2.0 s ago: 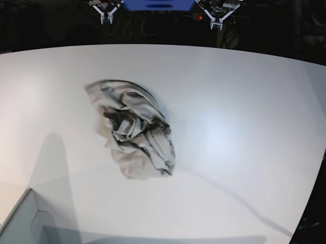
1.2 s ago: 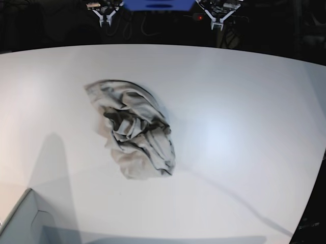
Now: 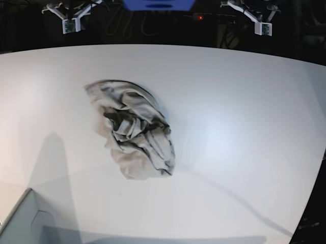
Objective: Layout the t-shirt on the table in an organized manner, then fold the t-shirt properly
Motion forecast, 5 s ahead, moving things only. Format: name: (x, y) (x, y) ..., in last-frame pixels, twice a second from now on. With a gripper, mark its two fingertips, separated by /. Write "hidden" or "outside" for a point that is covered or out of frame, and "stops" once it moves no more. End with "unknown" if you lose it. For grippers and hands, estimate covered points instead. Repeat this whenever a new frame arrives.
grey t-shirt: (135, 129) (135, 129) (135, 129) (135, 129) (135, 129) (137, 129) (115, 135) (98, 136) (95, 131) (100, 131) (123, 132)
robot's left gripper: (241, 28)/(241, 28) (239, 79)/(234, 79) (249, 75)/(240, 75) (267, 80)/(250, 84) (272, 86)/(255, 91) (273, 92)/(256, 97) (273, 109)/(255, 114) (233, 140)/(214, 142) (167, 139)/(148, 139) (146, 141)/(136, 142) (195, 139)/(194, 139)
robot's right gripper: (85, 27)/(84, 27) (100, 61)/(97, 62) (121, 111)/(103, 118) (113, 124)/(96, 130) (119, 123)/(102, 129) (112, 124)/(111, 125) (68, 160)/(67, 160) (23, 147)/(22, 146) (28, 124)/(19, 121) (27, 112)/(12, 108) (67, 111)/(51, 111)

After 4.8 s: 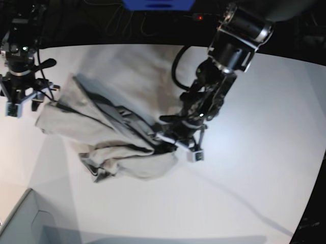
grey t-shirt: (106, 133) (150, 130) (184, 128) (184, 128) (183, 128) (182, 129) (183, 129) (189, 129) (190, 142) (194, 174) (202, 166)
robot's left gripper: (170, 149)/(168, 149) (230, 113)/(227, 114) (261, 104)/(246, 112) (259, 109)/(246, 119) (234, 119)/(230, 121) (236, 121)/(235, 121) (240, 121)/(239, 122) (258, 120)/(257, 120) (288, 128)/(287, 129) (301, 178)/(300, 179) (296, 172)/(288, 179)
robot's right gripper: (36, 110)/(21, 107) (113, 104)/(95, 107) (122, 104)/(105, 108) (121, 103)/(104, 107) (125, 86)/(105, 91) (139, 89)/(120, 96) (128, 103)/(114, 108) (110, 134)/(109, 135) (101, 190)/(99, 191) outside (99, 218)/(80, 220)

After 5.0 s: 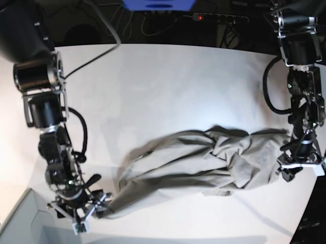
grey t-shirt: (202, 166) (197, 166) (198, 166) (200, 166) (186, 161) (170, 154) (168, 154) (167, 154) (168, 154) (168, 151) (172, 145)
robot's left gripper: (296, 172)/(288, 179) (298, 143)/(291, 150) (311, 119)/(305, 127) (310, 112)/(304, 119) (317, 104)/(311, 112) (284, 123)/(278, 131) (262, 135)/(256, 143) (256, 139)/(253, 143) (261, 144)/(260, 144) (274, 138)/(274, 138) (299, 156)/(298, 156)
robot's right gripper: (99, 218)/(80, 220) (131, 164)/(110, 165) (141, 164)/(121, 165) (133, 159)/(131, 159) (98, 162)/(98, 162) (79, 131)/(78, 131) (80, 106)/(80, 107) (85, 107)/(84, 107) (103, 109)/(86, 109) (98, 119)/(93, 119) (78, 119)/(77, 119)

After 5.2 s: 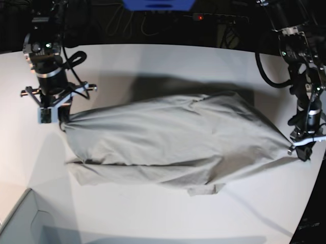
grey t-shirt: (175, 142) (172, 149) (174, 154) (173, 155) (173, 151) (175, 145) (179, 141) (189, 133) (195, 143) (181, 208) (158, 240)
robot's left gripper: (305, 159)/(305, 159) (301, 172)/(301, 172) (281, 201)/(280, 203) (274, 135)/(266, 147) (257, 130)/(250, 142) (252, 132)/(251, 132) (291, 107)/(291, 107) (310, 82)/(309, 83) (306, 166)/(306, 166) outside outside
robot's right gripper: (67, 120)/(65, 120) (57, 128)/(56, 128) (58, 161)/(56, 161) (59, 155)/(57, 155) (65, 125)/(64, 125) (66, 120)/(64, 120) (67, 119)/(65, 119) (84, 88)/(83, 88) (82, 162)/(81, 162) outside outside

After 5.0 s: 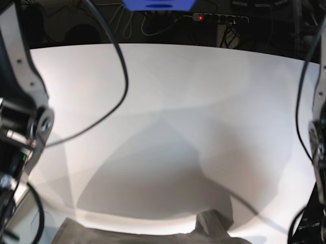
grey t-shirt: (158, 240) (165, 198) (168, 163) (158, 160) (158, 159) (158, 158) (158, 158) (163, 155) (178, 144) (182, 139) (188, 138)
robot's left gripper: outside (283, 201)/(283, 201) (277, 130)/(277, 131) (253, 127)/(250, 131) (283, 124)/(273, 139) (264, 80)/(254, 95) (200, 134)/(200, 134) (226, 125)/(226, 126) (264, 172)/(264, 172) (205, 144)/(205, 144) (180, 110)/(180, 110)
robot's right gripper: outside (57, 175)/(56, 175) (51, 118)/(50, 118) (42, 115)/(41, 115) (50, 122)/(44, 121) (38, 118)/(29, 116) (63, 128)/(62, 128) (69, 116)/(68, 116) (159, 73)/(159, 74) (98, 121)/(97, 122) (91, 144)/(91, 145)

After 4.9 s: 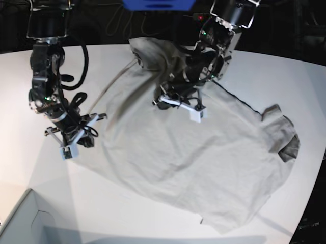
grey t-shirt: (182, 139) (211, 135) (228, 133) (228, 135) (229, 146) (204, 142) (200, 139) (200, 139) (189, 140) (179, 140) (175, 130)
robot's left gripper: (166, 104)/(166, 104) (249, 124)/(249, 124) (260, 147)/(260, 147) (245, 97)/(245, 97) (256, 123)/(256, 123) (226, 155)/(226, 155) (255, 171)/(255, 171) (224, 101)/(224, 101) (221, 99)/(221, 99) (248, 115)/(248, 115) (277, 146)/(277, 146)
robot's right gripper: (91, 144)/(91, 144) (116, 148)/(115, 148) (187, 140)/(186, 140) (166, 144)/(165, 144) (143, 129)/(143, 130) (145, 74)/(145, 74) (128, 108)/(128, 108) (135, 152)/(135, 152) (171, 149)/(171, 149) (129, 140)/(129, 140) (152, 76)/(152, 77)

